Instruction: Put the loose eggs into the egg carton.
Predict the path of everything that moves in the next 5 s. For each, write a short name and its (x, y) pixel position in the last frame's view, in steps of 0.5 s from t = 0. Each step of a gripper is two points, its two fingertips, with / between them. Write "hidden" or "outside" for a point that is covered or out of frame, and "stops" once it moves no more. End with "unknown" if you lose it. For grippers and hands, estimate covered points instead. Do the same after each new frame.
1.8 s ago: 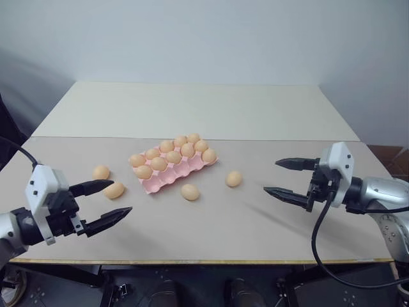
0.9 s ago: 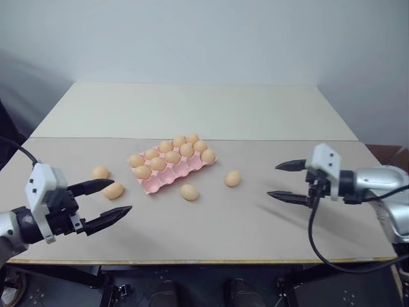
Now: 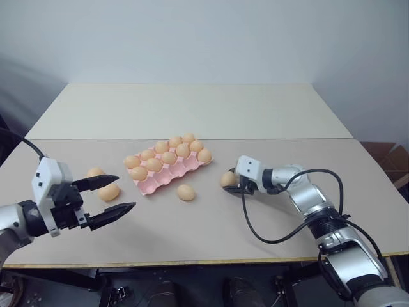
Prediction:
brown egg: (228, 180) (203, 167) (189, 161) (189, 162) (188, 162) (188, 162) (189, 162) hidden (190, 162) stops
brown egg: (186, 193) (185, 193) (185, 193) (184, 193) (183, 193) (183, 193) (183, 192) (177, 175) (176, 167) stops
left gripper: (120, 178)/(136, 203) (120, 177)/(137, 202) (117, 176)/(134, 201) (107, 185)/(123, 209) (105, 192)/(120, 216) (109, 190)/(125, 215) (109, 191)/(125, 217) (108, 193)/(124, 218) (106, 191)/(123, 216) (105, 191)/(122, 216) (98, 180)/(119, 200)
right gripper: (228, 171)/(222, 187) (204, 162)/(198, 174) (203, 146)/(194, 162) (239, 154)/(228, 180) (228, 174)/(220, 202) (196, 181)/(188, 206) (185, 185)/(177, 201) (176, 167)/(168, 178) (187, 146)/(176, 164) (230, 157)/(222, 184) (249, 168)/(246, 198)

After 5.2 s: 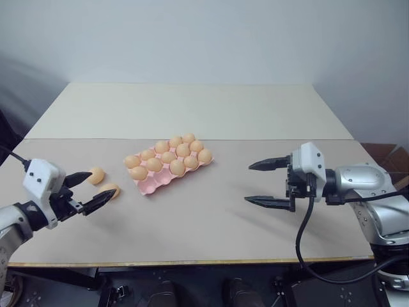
brown egg: (109, 191) (111, 191) (111, 189) (119, 181) (161, 160) (164, 175) stops
left gripper: (93, 173)/(117, 189) (96, 178)/(118, 190) (112, 182)/(131, 190) (117, 173)/(135, 179) (159, 149)/(176, 158) (161, 154)/(178, 166) (102, 152)/(123, 168) (56, 185)/(84, 204) (59, 178)/(89, 192) (61, 162)/(91, 163) (94, 165)/(118, 166)
right gripper: (248, 168)/(244, 198) (246, 164)/(241, 195) (244, 162)/(238, 194) (245, 161)/(238, 192) (245, 159)/(236, 190) (247, 159)/(237, 190) (246, 157)/(237, 187) (251, 167)/(244, 195) (252, 163)/(245, 191) (253, 164)/(246, 193) (256, 162)/(249, 192)

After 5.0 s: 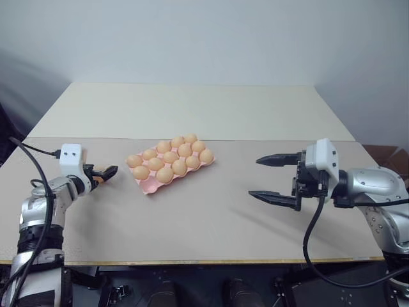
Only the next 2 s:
brown egg: (98, 175) (106, 163) (140, 166) (147, 181) (146, 183)
left gripper: (94, 165)/(118, 166) (104, 155)/(124, 159) (141, 157)/(157, 166) (137, 158)/(152, 172) (111, 146)/(131, 164)

